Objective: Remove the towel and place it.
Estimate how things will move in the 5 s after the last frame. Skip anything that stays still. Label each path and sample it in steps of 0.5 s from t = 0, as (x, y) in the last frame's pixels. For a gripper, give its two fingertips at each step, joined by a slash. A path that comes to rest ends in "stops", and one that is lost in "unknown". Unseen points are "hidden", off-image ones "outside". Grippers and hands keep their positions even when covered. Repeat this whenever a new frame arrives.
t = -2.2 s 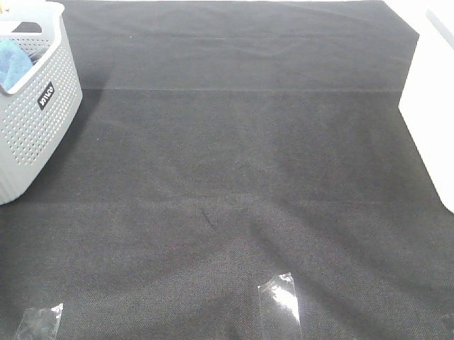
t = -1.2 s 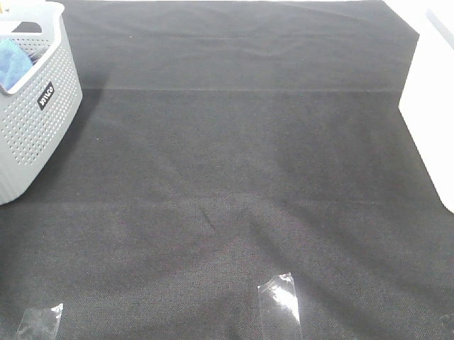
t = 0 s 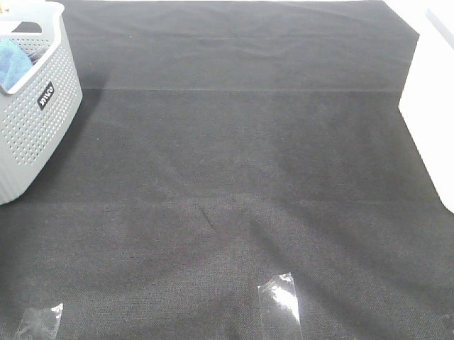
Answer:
blue towel: (8, 72) (8, 72) (7, 71) (5, 71) (4, 68) (23, 51) (85, 54) (114, 67) (123, 72) (128, 76) (132, 79)
right gripper: outside outside outside outside outside outside (365, 94)/(402, 57) (279, 106)/(286, 72) (217, 120)/(216, 92) (204, 125)/(204, 106) (191, 129)/(193, 120)

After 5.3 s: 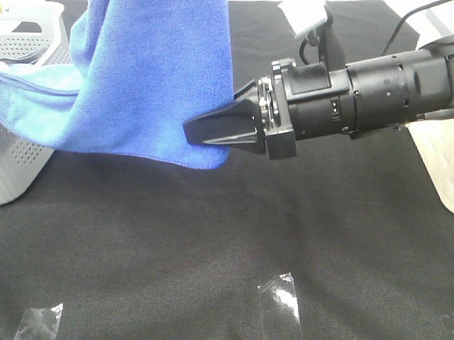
blue towel: (135, 81) (140, 80) (150, 78) (183, 76) (216, 75) (229, 69) (219, 55) (216, 41) (222, 35) (224, 41) (242, 45)
right gripper: (184, 132)/(187, 127) (196, 125)/(199, 121) (206, 119)/(209, 115) outside outside outside outside outside outside outside outside

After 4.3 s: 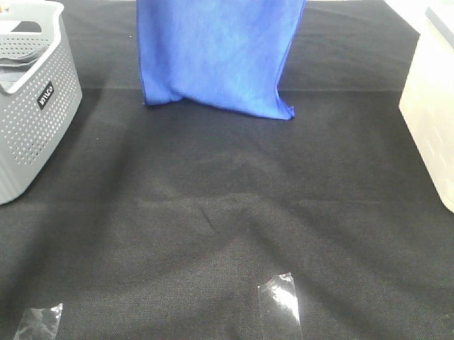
blue towel: (219, 39) (236, 44) (241, 47) (232, 48) (217, 50) (212, 67) (215, 103) (222, 140) (222, 215) (227, 241) (228, 246)
left gripper: outside outside outside outside outside outside outside outside (21, 276)/(21, 269) (40, 325)/(43, 318) (69, 339)/(74, 339)
right gripper: outside outside outside outside outside outside (430, 84)/(428, 76) (445, 110)/(444, 103) (439, 241)/(439, 234) (421, 322)/(420, 315) (405, 339)/(402, 339)

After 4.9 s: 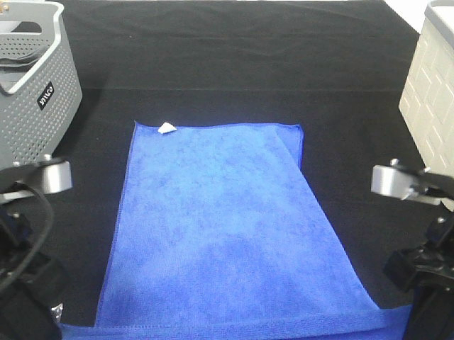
left gripper: (60, 339)/(65, 339) (93, 339)/(99, 339) (117, 339)/(124, 339) (118, 339)/(140, 339) (114, 339)/(154, 339) (94, 311)/(161, 313) (90, 222)/(162, 233) (61, 123)/(126, 133) (71, 96)/(127, 101) (89, 104)/(139, 104) (100, 111)/(146, 108)
right gripper: (406, 339)/(403, 339) (403, 339)/(399, 339) (394, 339)/(388, 339) (398, 339)/(377, 339) (404, 339)/(367, 339) (432, 300)/(372, 298) (449, 181)/(402, 170) (453, 113)/(408, 94) (434, 90)/(385, 72) (411, 78)/(365, 64) (396, 73)/(348, 69)

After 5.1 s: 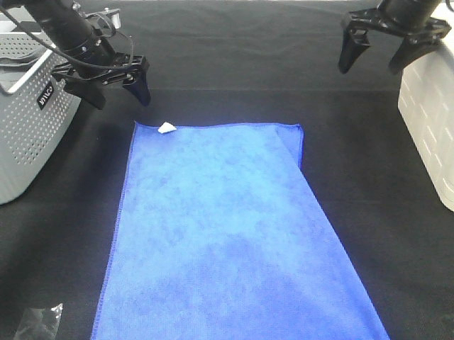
blue towel: (228, 247) (228, 247) (228, 247) (228, 247) (228, 247) (228, 247) (228, 247) (228, 247) (228, 247) (229, 246) (234, 237)
left gripper: (101, 108)/(147, 105) (99, 114)/(144, 111) (87, 118)/(133, 115) (97, 130)/(139, 125) (105, 137)/(144, 130) (110, 135)/(147, 126) (130, 135)/(167, 129) (147, 135)/(181, 132) (155, 139)/(172, 137) (161, 139)/(165, 138) (161, 119)/(166, 118)
right gripper: (392, 72)/(343, 72) (400, 41)/(348, 42) (363, 98)/(316, 93) (353, 125)/(308, 120) (345, 141)/(302, 135) (338, 139)/(297, 132) (320, 136)/(280, 130) (303, 133)/(268, 130) (293, 135)/(277, 134) (292, 134)/(287, 135) (303, 114)/(299, 114)

